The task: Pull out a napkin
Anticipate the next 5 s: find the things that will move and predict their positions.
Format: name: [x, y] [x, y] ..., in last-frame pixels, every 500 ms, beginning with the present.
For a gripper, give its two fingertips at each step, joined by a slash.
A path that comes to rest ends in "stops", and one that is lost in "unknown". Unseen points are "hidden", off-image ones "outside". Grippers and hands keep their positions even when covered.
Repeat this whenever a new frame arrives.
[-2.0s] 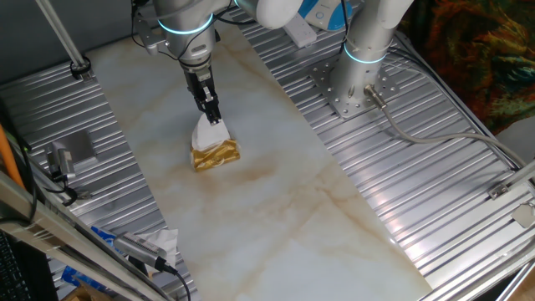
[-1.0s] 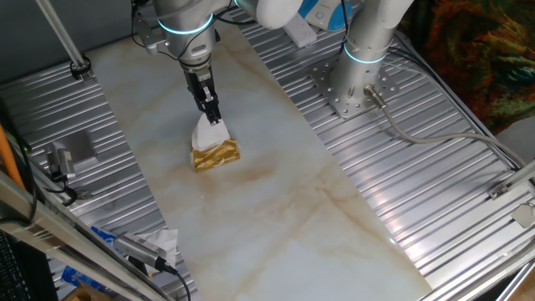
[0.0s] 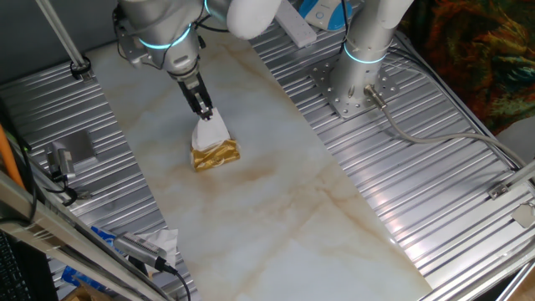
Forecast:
gripper: [207, 119]/[202, 109] [206, 113]/[205, 113] [204, 114]/[204, 114] [203, 117]/[203, 117] [203, 117]/[203, 117] [206, 124]/[199, 116] [210, 131]/[194, 111] [209, 131]/[195, 113] [206, 127]/[199, 119] [203, 121]/[203, 121] [205, 115]/[205, 115]

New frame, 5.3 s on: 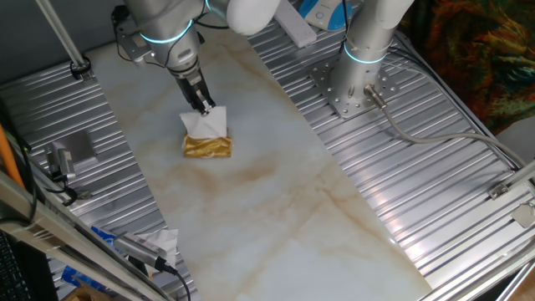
white paper napkin: [205, 123] [205, 119] [206, 115] [204, 117] [203, 117] [204, 117] [207, 120] [201, 105] [196, 97] [192, 92] [191, 91]
gripper: [205, 114]/[205, 114] [208, 109]/[208, 109] [207, 108]/[207, 108] [207, 102]/[207, 102] [205, 108]/[205, 108] [203, 104]/[203, 104] [200, 110]/[200, 110] [203, 95]/[203, 95] [194, 89]/[194, 89] [194, 84]/[194, 84] [193, 81]/[193, 81]

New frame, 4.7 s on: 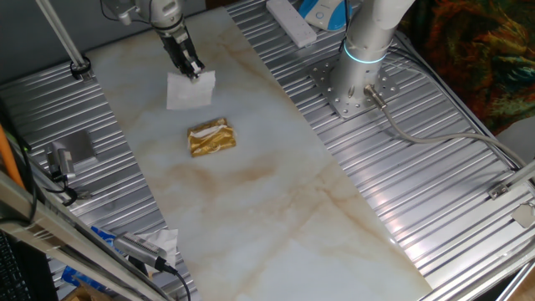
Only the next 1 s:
gripper: [194, 81]/[194, 81] [196, 84]/[190, 79] [200, 88]/[185, 73]

